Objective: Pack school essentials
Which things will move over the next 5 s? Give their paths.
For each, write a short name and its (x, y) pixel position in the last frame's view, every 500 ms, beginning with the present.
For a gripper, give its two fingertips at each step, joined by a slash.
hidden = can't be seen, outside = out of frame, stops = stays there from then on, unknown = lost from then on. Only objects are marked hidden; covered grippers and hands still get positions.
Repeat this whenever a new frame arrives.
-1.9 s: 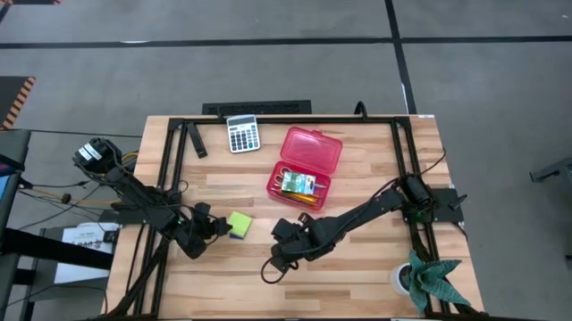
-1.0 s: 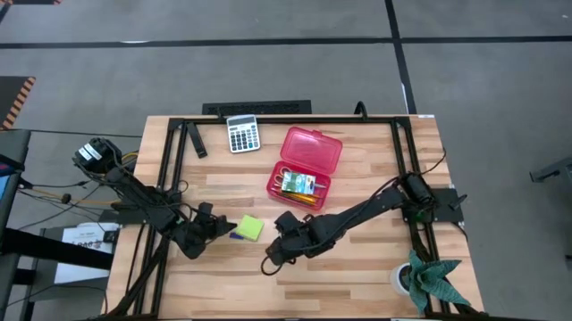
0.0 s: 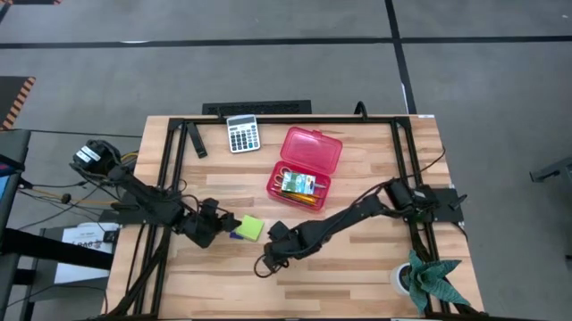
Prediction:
green sticky note pad: (249, 227) (249, 227) (249, 227) (249, 227) (249, 227) (249, 227) (248, 227) (248, 226) (248, 226) (259, 229) (268, 235)
robot's left gripper: (232, 225)/(241, 223) (236, 224)/(244, 224) (235, 227)/(243, 227) (234, 228)/(242, 228) (235, 229)/(243, 229) (234, 229)/(243, 229) (233, 231)/(242, 230) (238, 233)/(245, 232) (242, 231)/(242, 231) (257, 234)/(257, 234) (264, 246)/(264, 246)
robot's right gripper: (276, 256)/(286, 246) (269, 237)/(279, 228) (260, 235)/(269, 227) (250, 231)/(260, 223) (252, 234)/(261, 225) (264, 241)/(267, 238) (256, 242)/(256, 241) (254, 242)/(254, 242) (263, 247)/(263, 247) (291, 253)/(296, 244) (281, 242)/(288, 227)

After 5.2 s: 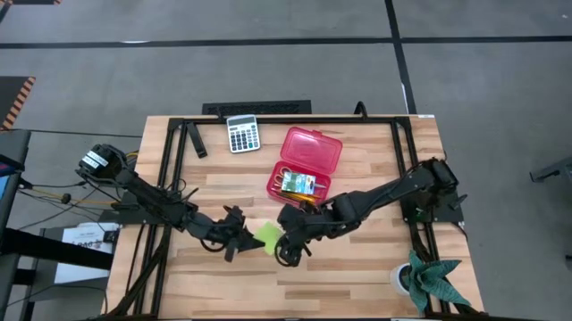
green sticky note pad: (269, 238) (269, 239) (288, 216) (307, 193) (311, 190) (306, 191) (307, 191) (311, 191) stops
small green and white box: (299, 183) (299, 183) (299, 183) (299, 183) (298, 182) (292, 180) (288, 178) stops
robot's right gripper: (278, 246)/(285, 231) (276, 239)/(277, 236) (282, 228)/(282, 228) (311, 189)/(312, 189) (318, 197)/(318, 197) (311, 200)/(311, 200) (313, 201)/(313, 201) (315, 194)/(315, 194) (317, 189)/(322, 183) (318, 185)/(319, 185) (325, 174)/(325, 173)

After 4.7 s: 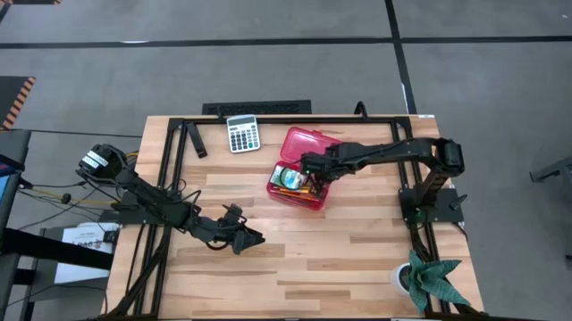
small purple sharpener: hidden hidden hidden hidden hidden hidden (240, 238) (240, 238) (240, 238) (248, 240) (273, 246)
robot's left gripper: (262, 236)/(265, 241) (262, 236)/(265, 240) (262, 236)/(264, 240) (262, 236)/(264, 240) (262, 237)/(264, 242) (248, 246)/(250, 255) (235, 229)/(238, 245) (238, 231)/(240, 244) (239, 237)/(239, 239) (249, 240)/(249, 241) (278, 250)/(278, 253)
robot's right gripper: (323, 176)/(323, 175) (322, 177)/(322, 176) (322, 180)/(322, 180) (318, 187)/(319, 183) (312, 205)/(314, 194) (309, 222)/(311, 210) (313, 236)/(315, 225) (313, 238)/(314, 227) (312, 238)/(314, 228) (314, 241)/(317, 230) (305, 261)/(303, 247)

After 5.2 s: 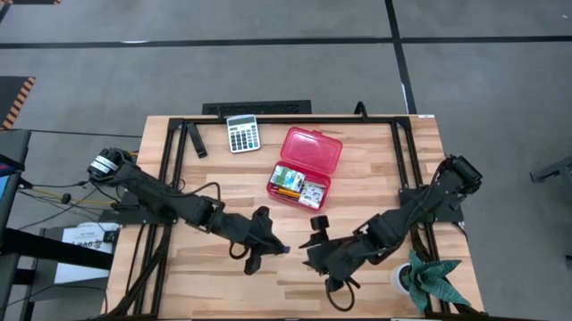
small purple sharpener: (283, 249) (290, 249) (292, 247) (292, 247) (292, 247) (292, 246) (293, 245) (294, 244) hidden hidden hidden
robot's left gripper: (283, 249)/(283, 251) (289, 248)/(289, 250) (292, 246)/(291, 249) (292, 246)/(292, 249) (291, 246)/(291, 249) (292, 246)/(292, 248) (293, 244)/(293, 246) (284, 236)/(285, 247) (275, 227)/(278, 241) (270, 229)/(274, 243) (269, 228)/(273, 242)
robot's right gripper: (304, 263)/(301, 248) (300, 254)/(295, 238) (297, 251)/(293, 240) (295, 248)/(294, 244) (297, 250)/(295, 243) (296, 252)/(293, 242) (295, 246)/(295, 245) (304, 241)/(304, 241) (320, 197)/(320, 197) (318, 186)/(318, 185) (315, 191)/(316, 184)

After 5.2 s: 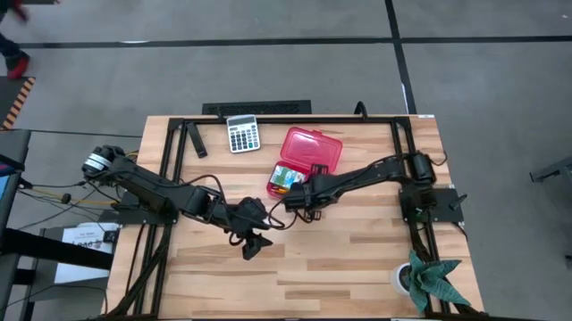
robot's left gripper: (269, 229)/(272, 243) (251, 206)/(248, 219) (197, 159)/(188, 176) (196, 174)/(187, 188) (201, 172)/(190, 179) (227, 151)/(220, 159) (252, 131)/(248, 139) (247, 118)/(248, 121) (248, 127)/(254, 124) (272, 151)/(276, 150) (279, 182)/(279, 182)
robot's right gripper: (314, 194)/(316, 182) (330, 177)/(334, 161) (381, 155)/(385, 139) (387, 173)/(387, 160) (389, 174)/(384, 163) (419, 140)/(413, 129) (383, 141)/(389, 137) (357, 145)/(361, 145) (357, 133)/(362, 134) (343, 135)/(347, 136) (339, 136)/(343, 136)

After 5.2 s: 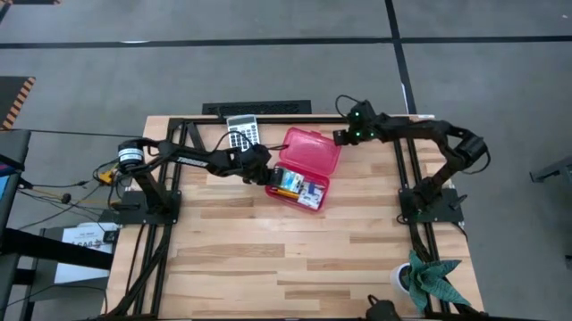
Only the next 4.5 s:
green sticky note pad: (311, 195) (306, 198) (293, 210) (287, 215) (286, 216) (286, 216) (285, 217) (281, 221) (270, 227) (265, 227)
small purple sharpener: (311, 188) (307, 191) (295, 203) (290, 209) (289, 210) (288, 210) (287, 211) (284, 216) (276, 220) (270, 221)
pink pencil case: (304, 169) (298, 171) (290, 182) (288, 187) (288, 188) (288, 188) (287, 189) (283, 196) (273, 203) (266, 204)
small green and white box: (287, 179) (282, 183) (273, 190) (268, 193) (267, 193) (267, 194) (267, 195) (268, 196) (265, 197) (261, 197)
yellow pencils: (291, 194) (286, 198) (273, 205) (267, 209) (266, 210) (266, 210) (266, 211) (264, 212) (256, 214) (250, 214)
robot's left gripper: (280, 182)/(280, 182) (280, 180)/(280, 180) (280, 179)/(280, 179) (275, 180)/(275, 180) (251, 195)/(251, 195) (248, 200)/(248, 200) (256, 203)/(256, 203) (259, 199)/(259, 199) (256, 201)/(256, 201) (228, 212)/(228, 212)
robot's right gripper: (335, 140)/(339, 140) (328, 140)/(331, 139) (321, 154)/(323, 151) (316, 171)/(318, 168) (332, 154)/(336, 151) (320, 166)/(324, 163) (311, 164)/(314, 161) (298, 180)/(300, 176) (288, 197)/(290, 193) (281, 195)/(282, 191)

